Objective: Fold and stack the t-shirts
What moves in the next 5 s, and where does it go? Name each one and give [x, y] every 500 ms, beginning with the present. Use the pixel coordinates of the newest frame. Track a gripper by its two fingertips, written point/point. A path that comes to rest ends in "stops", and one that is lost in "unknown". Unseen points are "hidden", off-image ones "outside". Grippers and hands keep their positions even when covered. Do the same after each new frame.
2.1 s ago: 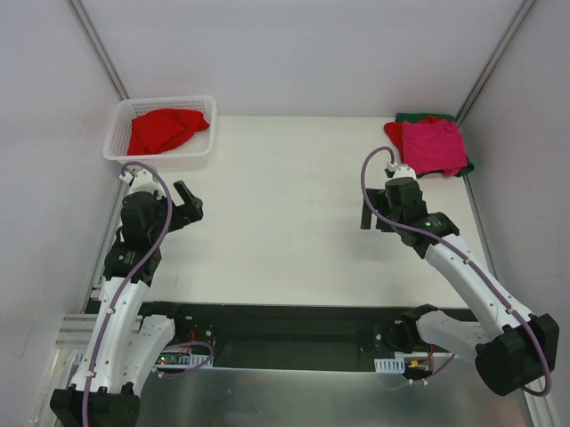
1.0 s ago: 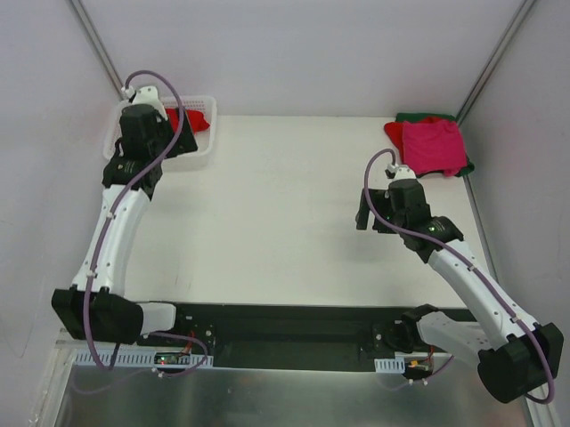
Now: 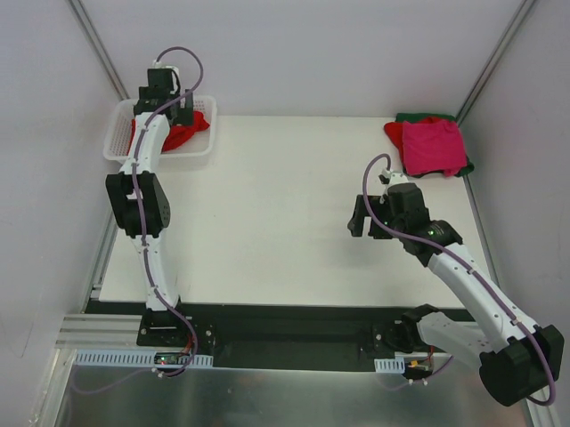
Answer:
red t-shirt: [164, 129] [164, 129] [164, 129] [164, 129] [164, 129] [164, 129] [164, 129] [164, 129] [164, 129] [167, 130] [185, 131]
robot's left gripper: [153, 119]/[184, 121] [153, 140]/[180, 139] [160, 140]/[185, 138] [164, 141]/[180, 139] [171, 142]/[172, 142] [167, 125]/[167, 125] [149, 118]/[177, 114] [158, 135]/[183, 132] [157, 128]/[174, 127] [168, 131]/[168, 131] [183, 118]/[184, 118]
robot's right gripper: [349, 225]/[378, 226] [345, 225]/[373, 225] [345, 225]/[373, 224] [343, 224]/[372, 224] [344, 226]/[372, 224] [341, 226]/[369, 225] [339, 226]/[367, 225] [337, 228]/[364, 227] [336, 226]/[363, 224] stops

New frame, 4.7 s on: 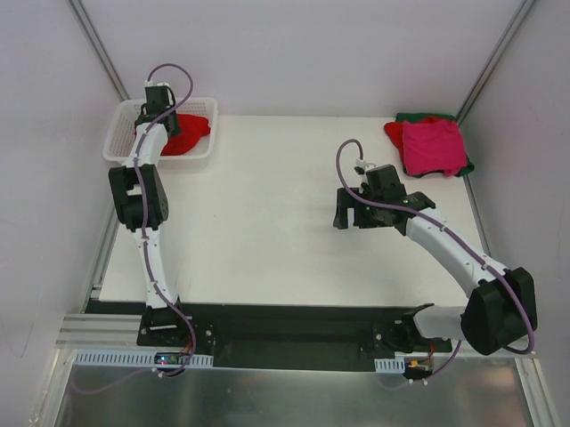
red t-shirt: [174, 133] [196, 132] [224, 184] [264, 216] [273, 230] [281, 243] stops
robot's left gripper: [172, 132]/[173, 131] [186, 114]/[187, 114] [201, 144]/[202, 144] [253, 191]/[254, 191] [235, 183]/[263, 194] [233, 159]/[262, 168] [235, 160]/[259, 165] [253, 207]/[275, 214] [248, 231]/[271, 237] [239, 245]/[262, 250] [236, 248]/[259, 252]
robot's right gripper: [335, 224]/[362, 222] [335, 223]/[363, 220] [338, 228]/[366, 225] [331, 233]/[360, 229] [326, 238]/[355, 233] [329, 236]/[358, 230] [328, 240]/[356, 234] [320, 243]/[348, 237] [311, 244]/[338, 238] [294, 251]/[320, 243] [294, 252]/[298, 251]

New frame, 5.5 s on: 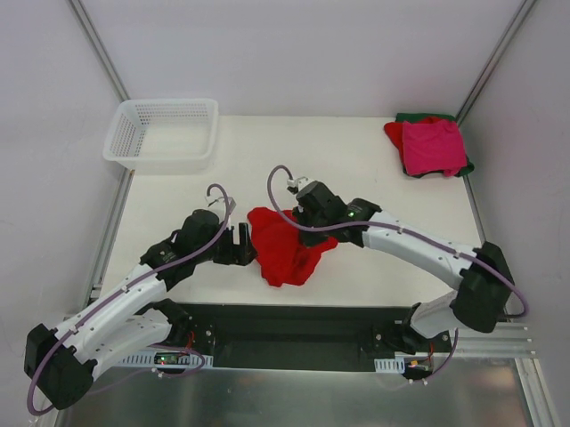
red t-shirt: [288, 244] [317, 221] [321, 233] [323, 247] [325, 252] [327, 251] [327, 250] [323, 247] [311, 242] [303, 235] [297, 230]
robot's left gripper: [234, 249]/[256, 252] [234, 248]/[257, 251] [236, 247]/[258, 250] [235, 247]/[263, 250] [265, 254]/[288, 262] [293, 264]/[304, 268] [304, 240]/[305, 240] [281, 221]/[282, 221] [254, 211]/[255, 211] [251, 214]/[252, 214] [250, 217]/[251, 217]
robot's right gripper: [301, 239]/[301, 239] [324, 197]/[324, 197] [325, 203]/[325, 203] [322, 220]/[354, 207] [338, 228]/[372, 220] [349, 228]/[384, 222] [355, 257]/[388, 253] [348, 285]/[378, 281] [342, 296]/[370, 292] [327, 301]/[353, 293] [322, 299]/[341, 293]

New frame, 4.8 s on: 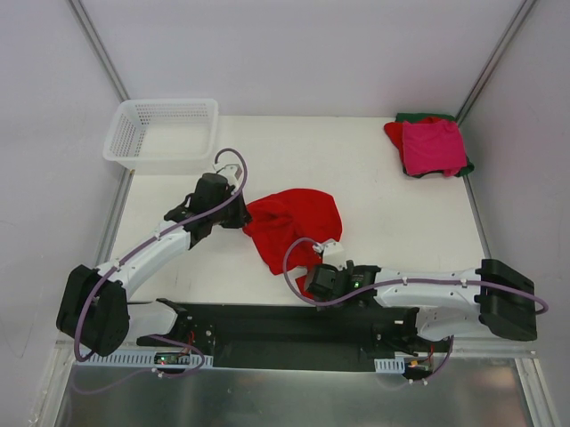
red t-shirt: [297, 230] [296, 230] [295, 229] [288, 229] [278, 229] [279, 228] [284, 227] [297, 241] [310, 252] [317, 237] [360, 222]
robot's left gripper: [250, 217]/[251, 217] [249, 218]/[250, 218] [248, 220]/[249, 220] [243, 217]/[244, 217] [231, 200]/[232, 200] [223, 195]/[224, 196] [228, 197]/[228, 197] [208, 197]/[238, 209] [228, 223]/[254, 231] [233, 227]/[258, 234] [243, 235]/[267, 243]
robot's right gripper: [320, 299]/[342, 292] [322, 299]/[338, 294] [325, 293]/[327, 293] [342, 267]/[342, 267] [357, 224]/[357, 224] [378, 213]/[378, 213] [398, 208]/[398, 208] [392, 208]/[392, 208] [385, 203]/[385, 203] [363, 164]/[363, 164] [404, 111]/[404, 111]

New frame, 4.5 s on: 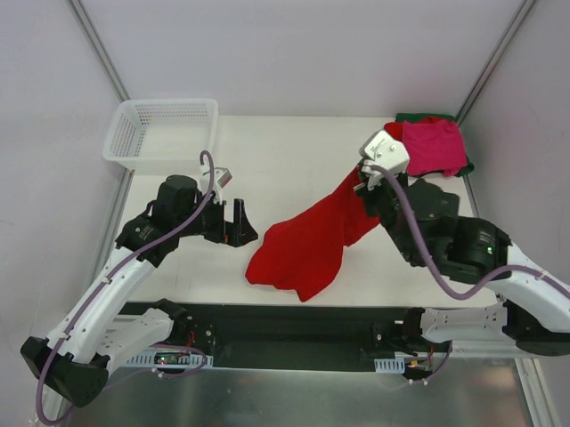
red t-shirt: [314, 238] [357, 223] [372, 215] [345, 217] [345, 217] [348, 219] [343, 224] stops
robot's left gripper: [232, 226]/[258, 234] [242, 234]/[266, 242] [278, 253]/[298, 266] [302, 265]/[319, 279] [326, 273]/[329, 275] [323, 262]/[323, 263] [289, 254]/[303, 264] [293, 259]/[305, 270] [286, 254]/[295, 263] [297, 263]/[304, 270] [312, 262]/[312, 262]
robot's right gripper: [362, 167]/[362, 167] [402, 113]/[402, 113] [390, 109]/[390, 109] [369, 113]/[369, 113] [369, 116]/[369, 116] [374, 123]/[374, 123] [370, 128]/[370, 128] [371, 128]/[371, 128] [373, 129]/[373, 129] [375, 129]/[375, 129] [379, 130]/[379, 130]

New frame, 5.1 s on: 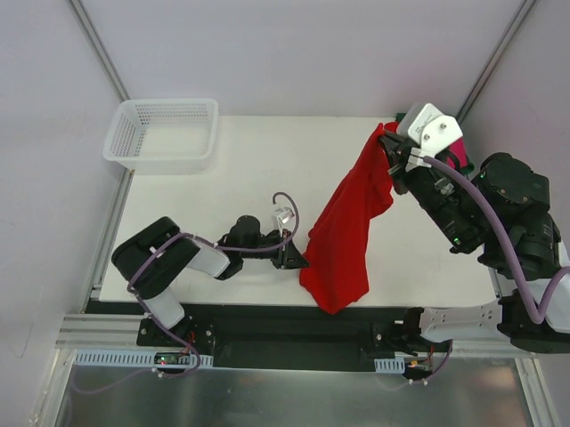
red t-shirt: [346, 226] [327, 224] [314, 220] [312, 214] [297, 217] [290, 229] [310, 244] [390, 249] [386, 241] [311, 226] [297, 233]
robot's left gripper: [310, 262]/[310, 263] [272, 226]/[273, 227] [237, 225]/[238, 225] [198, 208]/[200, 208] [167, 205]/[169, 205] [155, 215]/[156, 216] [153, 216]/[155, 218] [161, 216]/[163, 217] [204, 221]/[206, 222] [205, 227]/[219, 236] [204, 223]/[231, 237]
robot's right gripper: [381, 131]/[381, 131] [382, 141]/[382, 141] [417, 134]/[417, 134] [466, 139]/[466, 139] [465, 144]/[465, 144] [472, 152]/[472, 152] [469, 155]/[469, 155] [468, 157]/[468, 157] [405, 153]/[405, 153] [321, 130]/[321, 130] [316, 140]/[316, 140]

